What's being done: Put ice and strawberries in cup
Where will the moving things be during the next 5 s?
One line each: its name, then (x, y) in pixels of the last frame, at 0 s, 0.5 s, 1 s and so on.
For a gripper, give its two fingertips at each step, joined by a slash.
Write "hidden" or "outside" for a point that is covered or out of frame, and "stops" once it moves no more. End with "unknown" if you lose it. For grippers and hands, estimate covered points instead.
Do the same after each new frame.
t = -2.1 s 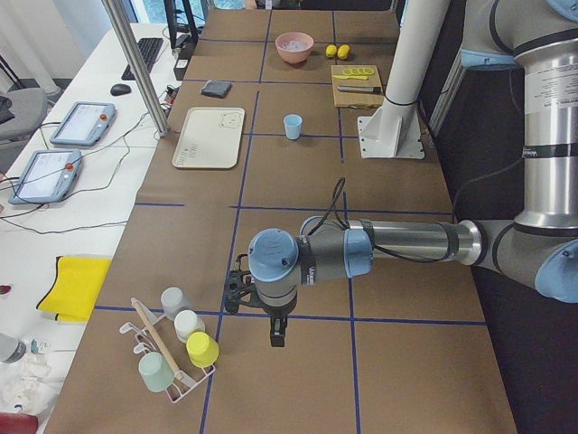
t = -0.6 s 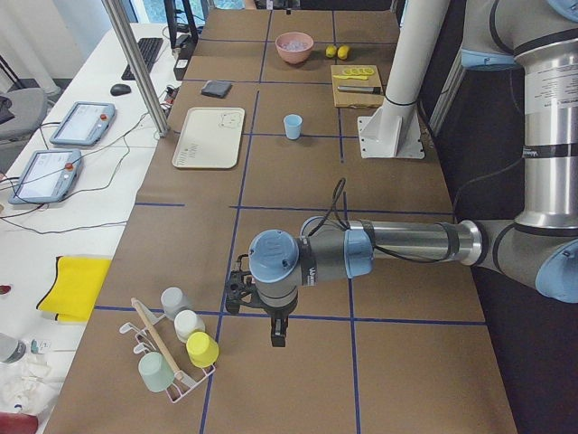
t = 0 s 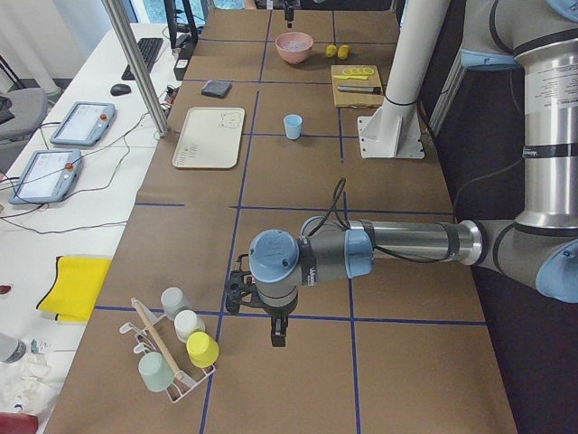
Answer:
clear ice cube: (299, 47) (299, 47) (299, 47) (299, 47) (299, 47) (299, 47) (297, 45) (296, 42) (295, 40) (288, 43) (280, 47)
robot's right gripper: (293, 31)/(291, 23) (299, 39)/(295, 31) (301, 43)/(298, 34) (303, 45)/(299, 37) (303, 47)/(299, 39) (303, 49)/(299, 41) (302, 49)/(300, 44) (301, 48)/(300, 45) (297, 40)/(296, 38) (289, 35)/(287, 32) (282, 46)/(281, 44)

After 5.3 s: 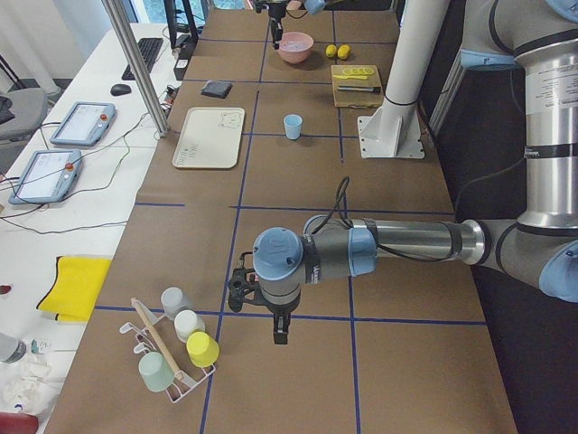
clear ice cube: (276, 49) (282, 75) (287, 101) (291, 115) (293, 117) (294, 118) hidden hidden hidden hidden hidden
robot's right gripper: (280, 57)/(279, 55) (283, 89)/(282, 86) (291, 114)/(290, 110) (295, 117)/(295, 113) (297, 119)/(295, 111) (297, 119)/(295, 106) (292, 103)/(289, 92) (291, 72)/(286, 63) (290, 48)/(283, 40) (294, 35)/(286, 28) (297, 31)/(289, 25)

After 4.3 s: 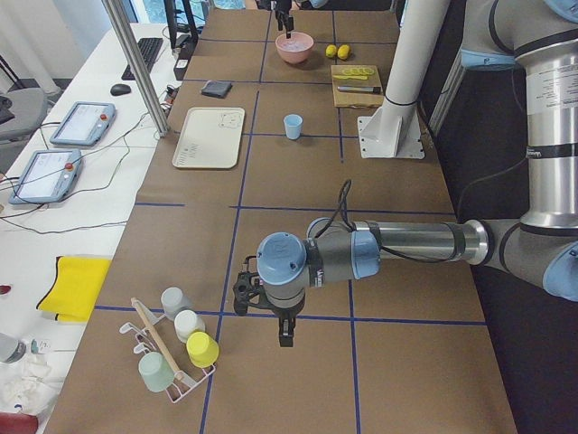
robot's right gripper: (293, 38)/(285, 32) (296, 31)/(288, 25) (296, 32)/(288, 26) (293, 33)/(285, 27) (291, 35)/(283, 28) (289, 41)/(282, 35) (295, 48)/(288, 41) (299, 51)/(291, 46) (299, 53)/(292, 47) (300, 53)/(293, 47) (298, 52)/(296, 50)

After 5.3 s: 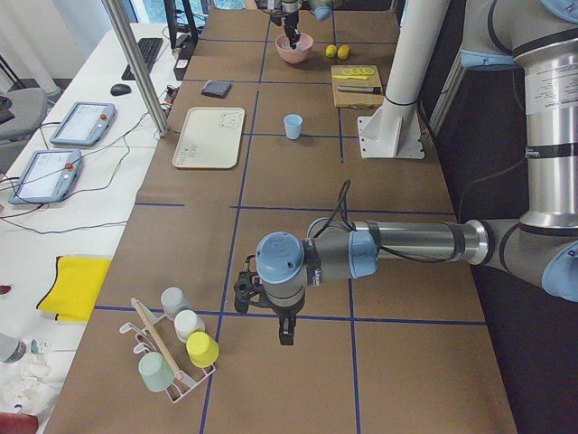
clear ice cube: (294, 49) (289, 46) (284, 43) (281, 45) (284, 63) (286, 81) (289, 95) (292, 108) (294, 118) hidden hidden
robot's right gripper: (298, 51)/(296, 49) (294, 44)/(293, 42) (289, 37)/(288, 35) (284, 52)/(284, 50) (288, 74)/(287, 72) (293, 95)/(293, 92) (297, 112)/(297, 108) (297, 119)/(298, 116) (298, 122)/(298, 112) (295, 117)/(295, 104) (291, 90)/(289, 79)

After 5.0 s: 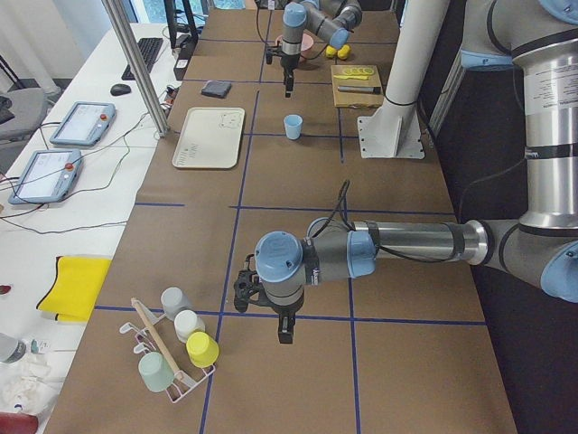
robot's right gripper: (291, 90)/(289, 79) (292, 65)/(287, 55) (292, 50)/(287, 41) (297, 43)/(291, 35) (296, 44)/(290, 38) (298, 45)/(292, 39) (298, 46)/(293, 39) stops

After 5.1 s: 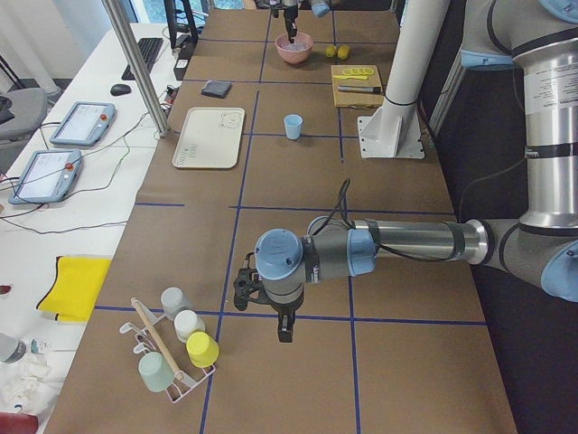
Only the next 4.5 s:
clear ice cube: (292, 43) (286, 40) (279, 37) (277, 44) (277, 62) (278, 80) (283, 88) (286, 97) (289, 107) (292, 116)
robot's right gripper: (295, 43)/(293, 41) (289, 34)/(288, 33) (283, 36)/(282, 34) (276, 48)/(275, 46) (276, 64)/(275, 62) (282, 82)/(282, 79) (293, 98)/(293, 95) (296, 112)/(297, 109) (295, 117)/(295, 113) (295, 118)/(296, 108)

